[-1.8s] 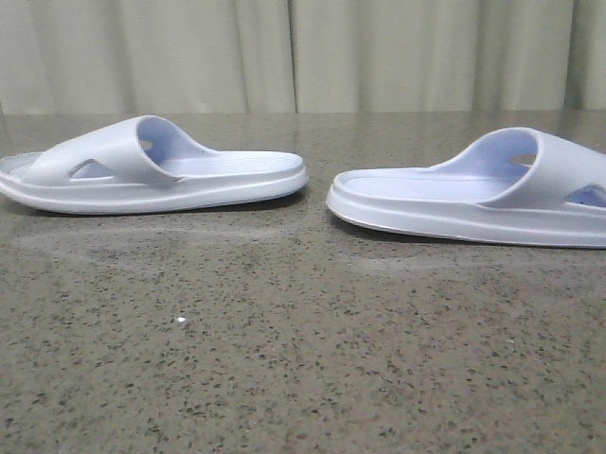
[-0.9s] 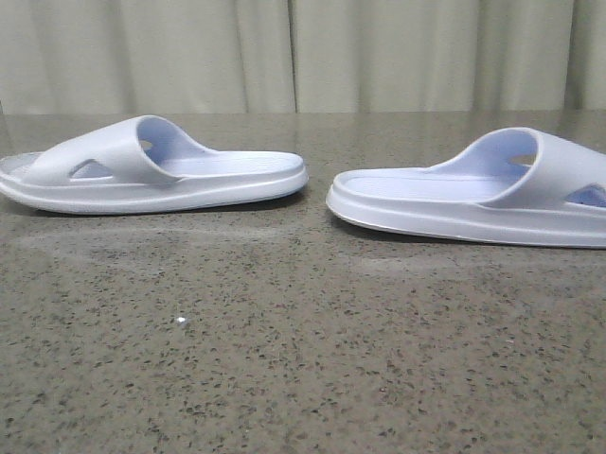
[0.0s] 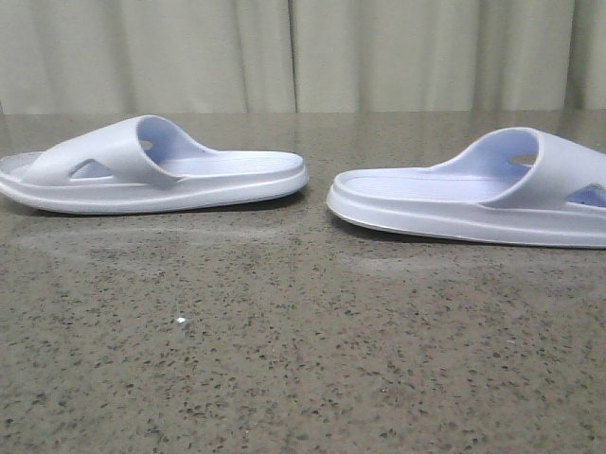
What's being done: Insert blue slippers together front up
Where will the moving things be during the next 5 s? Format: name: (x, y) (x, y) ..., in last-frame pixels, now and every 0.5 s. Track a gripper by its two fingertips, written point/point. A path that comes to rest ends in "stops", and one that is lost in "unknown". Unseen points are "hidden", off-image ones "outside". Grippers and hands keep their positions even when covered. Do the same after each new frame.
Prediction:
left gripper: outside outside outside outside outside outside outside outside (9, 129)/(0, 189) (26, 145)/(0, 203) (28, 145)/(0, 203)

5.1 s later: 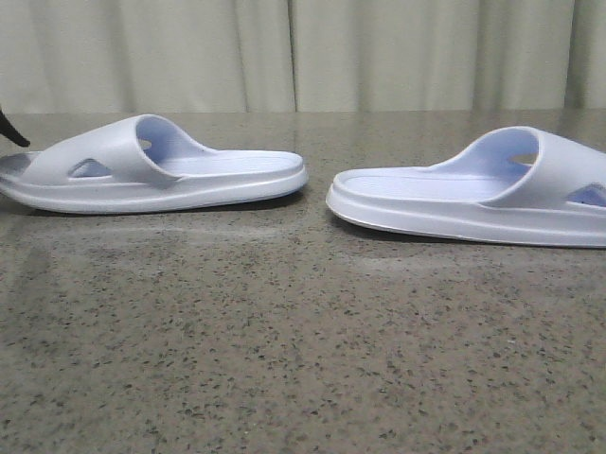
light blue slipper: (151, 173) (151, 173) (151, 173) (152, 173) (153, 172) (153, 169) (157, 165) (156, 145) (163, 49) (170, 34) (171, 33)
left gripper: (28, 145)/(0, 203) (30, 146)/(1, 203) (41, 145)/(7, 203) (63, 145)/(20, 202) (53, 156)/(23, 201) (41, 172)/(25, 198) (44, 166)/(31, 188) (45, 101)/(31, 124) outside outside outside

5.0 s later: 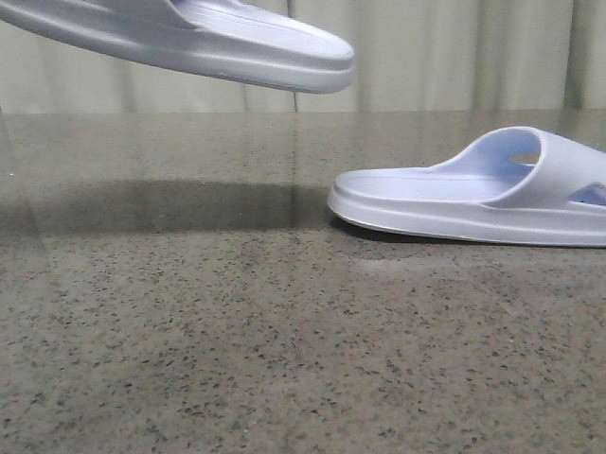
light blue slipper: (491, 196) (491, 196) (491, 196) (491, 196) (491, 196) (491, 196) (491, 196) (491, 196) (488, 196) (480, 195) (478, 187)

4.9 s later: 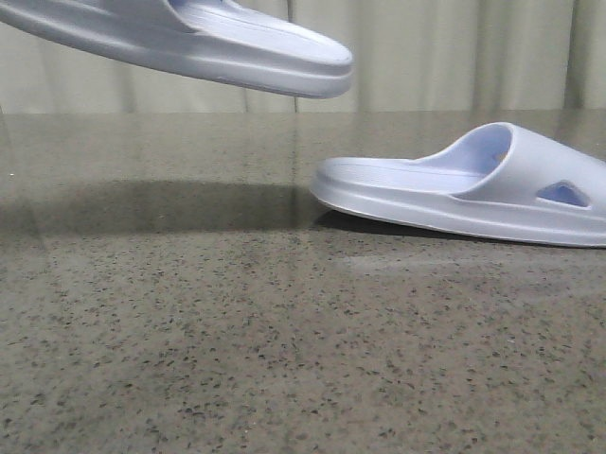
light blue slipper: (169, 38) (171, 33) (205, 19) (239, 6) (267, 2) (284, 1) hidden hidden hidden (218, 26) (236, 19)
light blue slipper: (479, 190) (472, 173) (456, 104) (441, 35) (413, 13) (393, 8) hidden hidden hidden hidden hidden

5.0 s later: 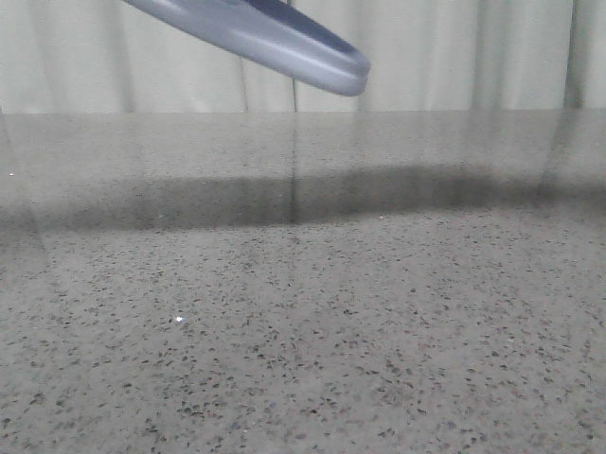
light blue slipper: (237, 19) hidden (379, 6) (377, 7) (375, 10) (363, 14) (341, 18) (313, 19) stops
light blue slipper: hidden hidden hidden hidden (554, 4) (526, 7) (478, 14) (441, 8) stops
right gripper: outside outside outside outside (561, 0)/(555, 18) (551, 14)/(542, 37) (534, 37)/(520, 69) (499, 12)/(486, 45) (498, 8)/(485, 40) (498, 4)/(485, 35) (499, 2)/(486, 32)

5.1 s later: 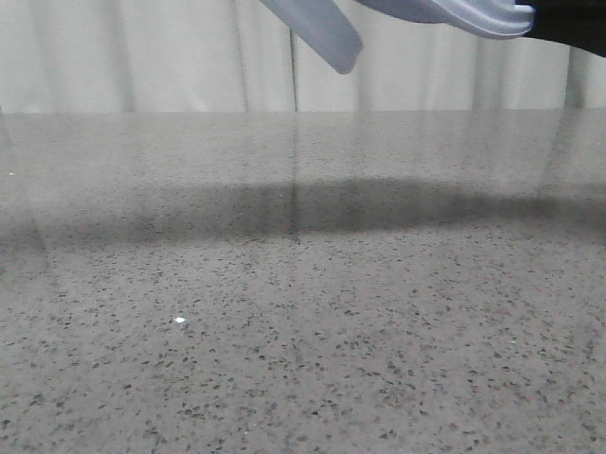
light blue slipper: (312, 19) (289, 23) (293, 21) (306, 15) (317, 13) (328, 12) hidden hidden hidden (367, 37) (246, 129)
light blue slipper: (438, 5) (423, 11) (424, 9) (447, 4) (464, 2) (488, 1) hidden hidden hidden hidden (419, 144)
right gripper: (499, 2)/(487, 31) (481, 13)/(472, 41) (478, 11)/(469, 43) (477, 2)/(469, 27) (479, 0)/(472, 20) (498, 0)/(488, 38) outside outside outside outside outside

